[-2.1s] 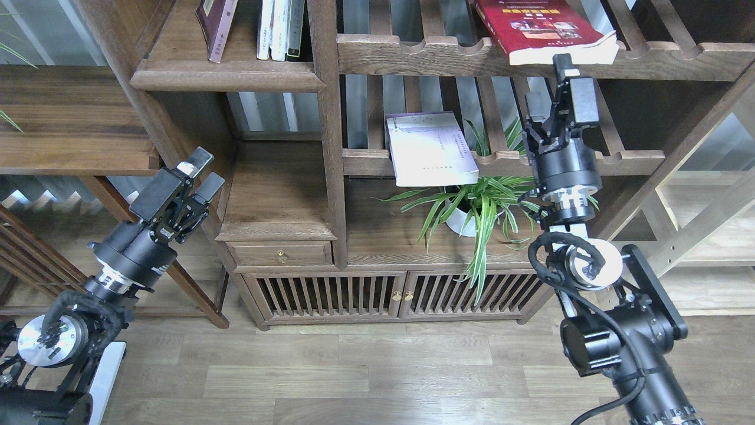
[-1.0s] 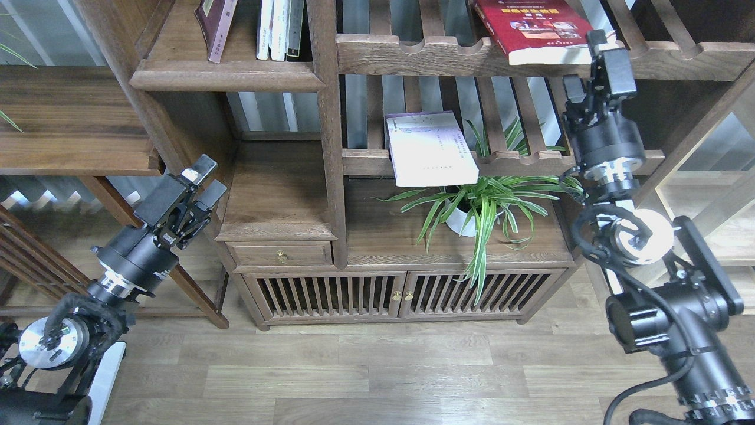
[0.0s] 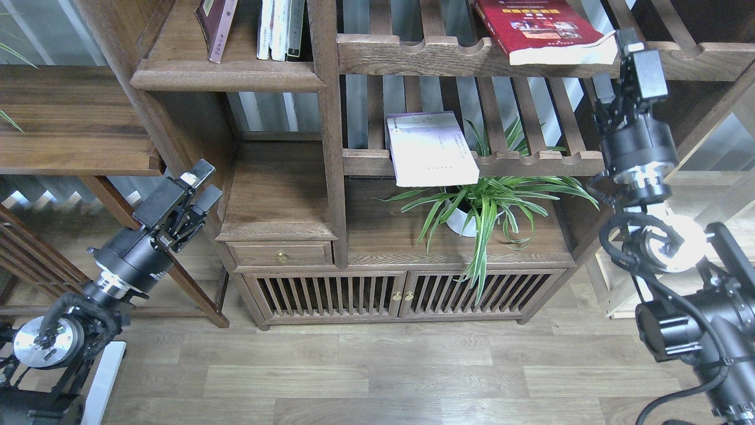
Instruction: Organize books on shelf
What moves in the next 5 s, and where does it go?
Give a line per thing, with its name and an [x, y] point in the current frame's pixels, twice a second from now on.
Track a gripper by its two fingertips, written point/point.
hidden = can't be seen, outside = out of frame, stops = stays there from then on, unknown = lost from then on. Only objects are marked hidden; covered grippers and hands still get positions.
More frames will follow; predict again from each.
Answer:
robot's left gripper: [199, 158]/[248, 197] [204, 164]/[252, 204] [203, 160]/[251, 200] [209, 153]/[255, 194] [216, 157]/[259, 198] [219, 132]/[263, 174] [240, 100]/[287, 148] [226, 134]/[269, 180] [236, 137]/[280, 183] [235, 142]/[279, 187] [229, 139]/[272, 186]
robot's right gripper: [639, 56]/[573, 68] [635, 88]/[572, 98] [629, 156]/[570, 168] [643, 235]/[585, 243] [643, 180]/[583, 195] [609, 141]/[549, 160] [602, 137]/[542, 153] [598, 137]/[539, 153] [588, 119]/[529, 134] [580, 79]/[517, 95] [565, 69]/[504, 84]

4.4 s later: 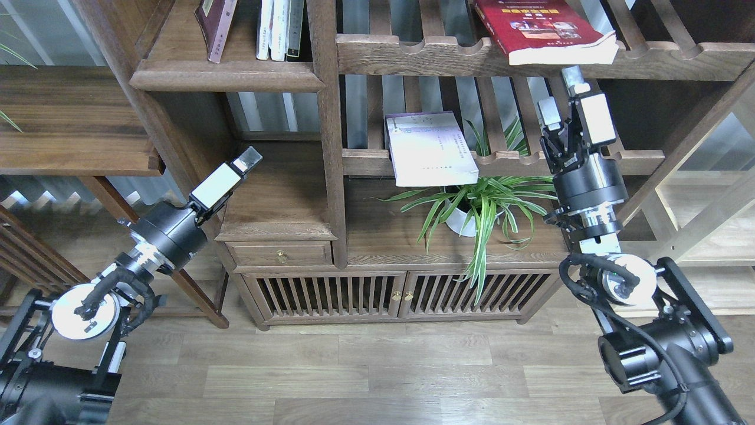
red book: [541, 22] [541, 22] [541, 22] [541, 22] [541, 22] [541, 22] [538, 8] [573, 12] [651, 37] [683, 121] [607, 230]
robot's left gripper: [235, 142]/[279, 187] [229, 140]/[273, 187] [224, 136]/[269, 183] [224, 137]/[269, 185] [224, 139]/[268, 186] [220, 137]/[266, 184] [213, 134]/[259, 181] [205, 133]/[253, 180] [204, 139]/[250, 185] [209, 143]/[254, 189] [236, 182]/[276, 227]
robot's right gripper: [583, 79]/[520, 94] [564, 71]/[504, 86] [565, 59]/[505, 74] [570, 52]/[509, 66] [578, 51]/[517, 64] [568, 50]/[518, 62] [557, 6]/[554, 6] [589, 12]/[587, 12] [677, 46]/[675, 47] [703, 180]/[701, 180] [670, 289]/[667, 289]

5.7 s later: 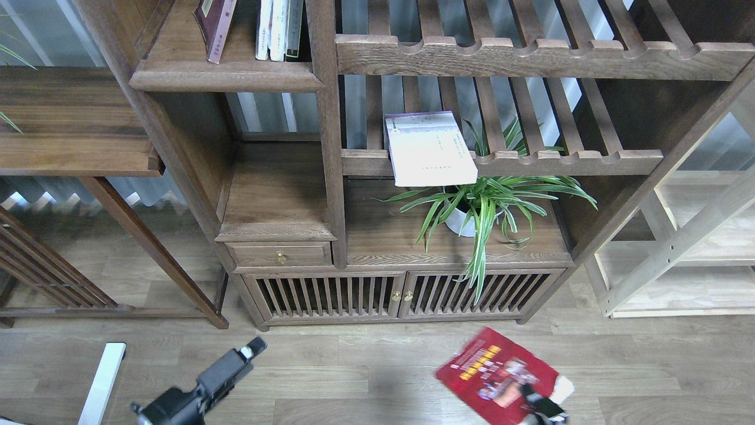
red book: [504, 380] [365, 304] [339, 285] [329, 281] [316, 286] [310, 289] [305, 291] [302, 292] [296, 287] [270, 274] [222, 248]
robot's left gripper: [244, 341]/[280, 382] [225, 334]/[267, 356] [245, 290]/[286, 308] [270, 312]/[308, 336] [280, 302]/[313, 325] [286, 296]/[311, 312] [284, 280]/[297, 288] [283, 282]/[287, 284] [272, 270]/[273, 270] [258, 264]/[259, 265] [215, 239]/[216, 240]
robot's right gripper: [511, 386]/[509, 387] [391, 298]/[389, 299] [369, 290]/[367, 292] [360, 281]/[358, 283] [347, 286]/[345, 288] [343, 288]/[341, 289] [340, 292]/[338, 294] [338, 291]/[335, 294] [345, 284]/[335, 295] [365, 264]/[337, 290] [401, 236]/[365, 262]

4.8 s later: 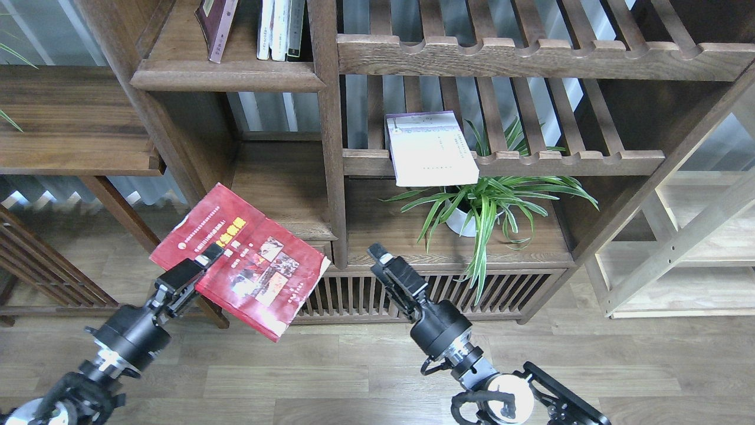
red book: [241, 262] [181, 215] [96, 119] [106, 51] [118, 17] [126, 12] [139, 7] [164, 3] [185, 2] [200, 4] [194, 10]
robot's left gripper: [230, 250]/[231, 252] [179, 205]/[181, 207] [91, 114]/[94, 117] outside outside outside outside outside outside outside outside
robot's right gripper: [391, 245]/[356, 272] [408, 227]/[371, 252] [409, 220]/[371, 245] [409, 217]/[371, 243] [409, 216]/[371, 241] [409, 215]/[370, 240] [408, 213]/[370, 239] [406, 209]/[367, 235] [408, 208]/[369, 233] [414, 216]/[374, 241] [419, 218]/[379, 242]

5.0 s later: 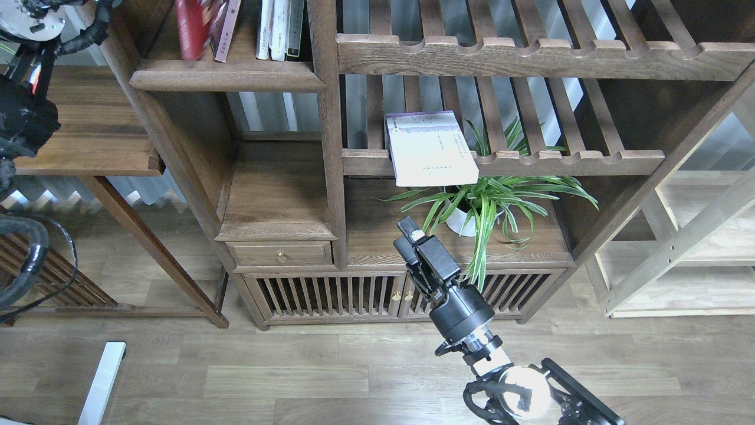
red book: [195, 9] [178, 19] stops
robot's left gripper: outside outside outside outside/[220, 11] [219, 57]/[258, 111] [227, 122]/[267, 172] [165, 183]/[213, 223] [157, 192]/[206, 230] [144, 193]/[194, 230] [139, 192]/[190, 229] [122, 191]/[176, 227]
robot's right gripper: [418, 218]/[378, 242] [425, 229]/[383, 254] [433, 226]/[387, 251] [433, 224]/[387, 249] [432, 219]/[387, 245] [437, 205]/[392, 228] [488, 193]/[440, 203] [465, 198]/[419, 212] [468, 184]/[422, 197] [466, 176]/[422, 190] [465, 165]/[422, 179]

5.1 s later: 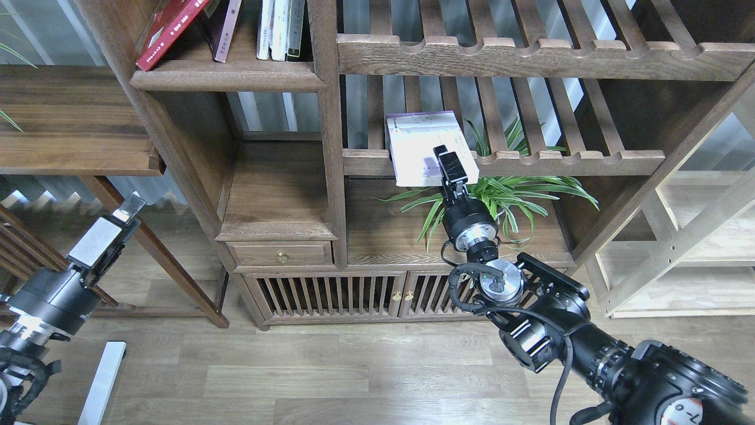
white book: [431, 149] [431, 148] [431, 146] [431, 145] [432, 174] [423, 217] [386, 250] [326, 254] [298, 280] [285, 289] [280, 295]
robot's left gripper: [120, 190]/[174, 226] [115, 192]/[170, 228] [103, 199]/[160, 234] [97, 203]/[154, 238] [93, 225]/[150, 258] [114, 249]/[170, 278] [139, 268]/[191, 295] [149, 286]/[194, 311] [184, 298]/[225, 324] [207, 287]/[244, 316] [221, 284]/[257, 316]
robot's right gripper: [464, 165]/[422, 179] [455, 163]/[424, 175] [448, 160]/[433, 166] [446, 164]/[437, 167] [453, 200]/[445, 202] [435, 250]/[428, 252] [401, 268]/[394, 271] [338, 279]/[332, 285] [318, 291]/[313, 297] [311, 301]/[308, 306] [305, 307]/[302, 311]

